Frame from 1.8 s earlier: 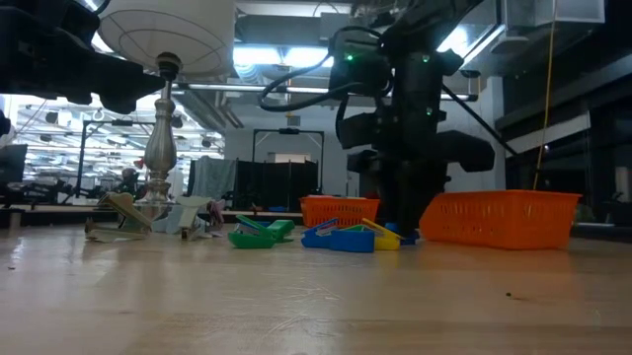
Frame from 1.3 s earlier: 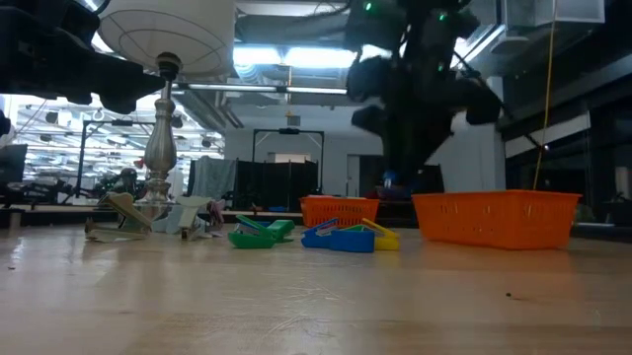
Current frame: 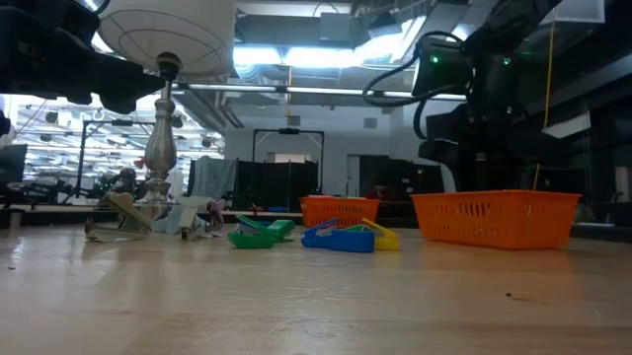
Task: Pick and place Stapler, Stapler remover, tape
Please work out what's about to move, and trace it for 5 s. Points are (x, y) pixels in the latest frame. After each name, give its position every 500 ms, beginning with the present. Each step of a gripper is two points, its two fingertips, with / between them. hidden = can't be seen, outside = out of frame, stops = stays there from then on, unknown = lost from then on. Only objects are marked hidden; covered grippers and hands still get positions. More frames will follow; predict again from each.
robot's right gripper: (470, 205)/(460, 203) (472, 208)/(457, 204) (463, 187)/(447, 184) (437, 153)/(422, 151) (411, 146)/(399, 143) (391, 146)/(380, 143) (373, 140)/(362, 137) (341, 144)/(331, 141) (322, 168)/(319, 167) (342, 184)/(339, 184) (343, 201)/(344, 199)

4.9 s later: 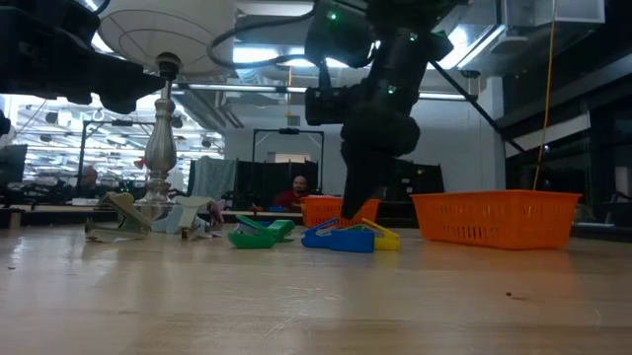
green mini stapler: (354, 234) (354, 234) (358, 227) (382, 194) (406, 162) (455, 151) hidden hidden hidden hidden hidden
robot's right gripper: (343, 201)/(343, 199) (349, 216)/(350, 213) (352, 225)/(351, 222) (345, 196)/(342, 195) (376, 142)/(371, 141) (462, 137)/(453, 138) (476, 189)/(467, 188) (473, 216)/(462, 213) (484, 211)/(463, 208) (479, 184)/(456, 183) (460, 139)/(439, 140)

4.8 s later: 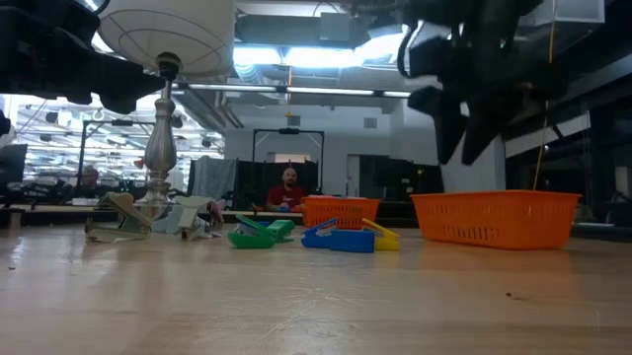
blue rectangular stapler: (353, 241) (353, 241) (353, 241) (353, 241) (338, 241) (324, 242) (316, 243) (316, 243) (316, 243) (320, 243) (322, 243)
robot's right gripper: (462, 151)/(440, 150) (433, 129)/(415, 132) (372, 166)/(363, 168) (360, 198)/(349, 195) (355, 204)/(345, 200) (351, 215)/(343, 211) (343, 226)/(336, 221) (337, 196)/(304, 184) (332, 224)/(297, 208) (340, 241)/(310, 229) (348, 243)/(340, 241)

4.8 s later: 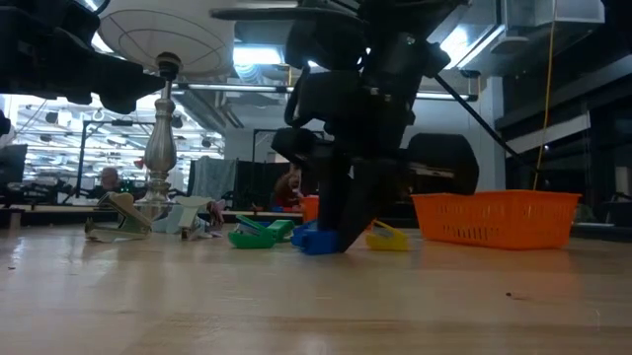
yellow mini stapler: (388, 238) (401, 238) (401, 238) (401, 229) (400, 221) (424, 186) (470, 170) hidden hidden hidden hidden
robot's right gripper: (343, 242)/(330, 238) (377, 221)/(377, 221) (375, 195)/(364, 194) (404, 214)/(388, 210) (386, 226)/(378, 223) (412, 171)/(406, 171) (462, 144)/(455, 145) (472, 193)/(465, 192) (486, 209)/(476, 207) (467, 178)/(455, 177) (408, 127)/(400, 130)

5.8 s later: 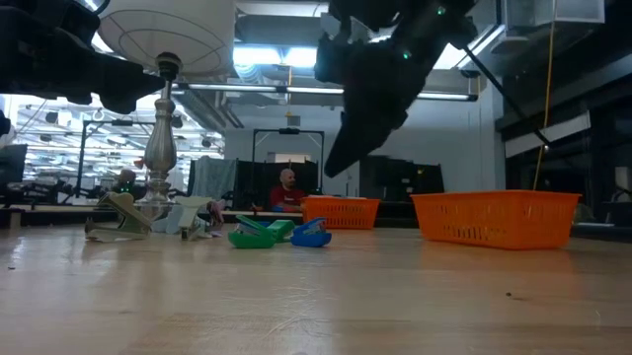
blue mini stapler: (310, 235) (310, 235) (310, 235) (311, 235) (319, 223) (342, 175) hidden hidden hidden hidden hidden
robot's right gripper: (326, 156)/(327, 161) (314, 181)/(320, 186) (307, 202)/(315, 204) (307, 219)/(312, 217) (319, 216)/(320, 215) (357, 157)/(356, 158) (426, 169)/(427, 170) (455, 190)/(455, 190) (445, 205)/(440, 202) (447, 205)/(438, 198) (382, 131)/(379, 133)

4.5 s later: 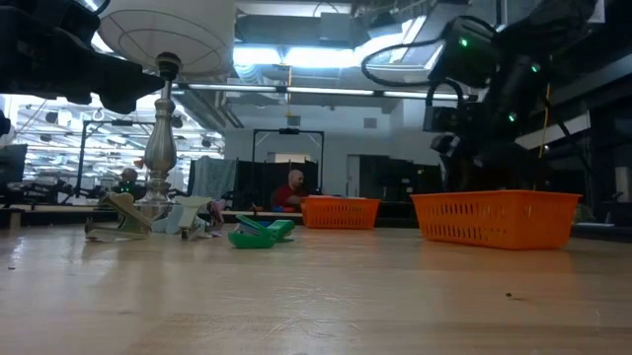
robot's right gripper: (447, 205)/(438, 198) (382, 131)/(379, 133) (281, 155)/(283, 153) (249, 198)/(255, 194) (249, 220)/(253, 217) (248, 217)/(249, 216) (290, 161)/(290, 161) (322, 160)/(321, 160) (316, 143)/(298, 136) (299, 177)/(271, 164) (291, 219)/(266, 207)

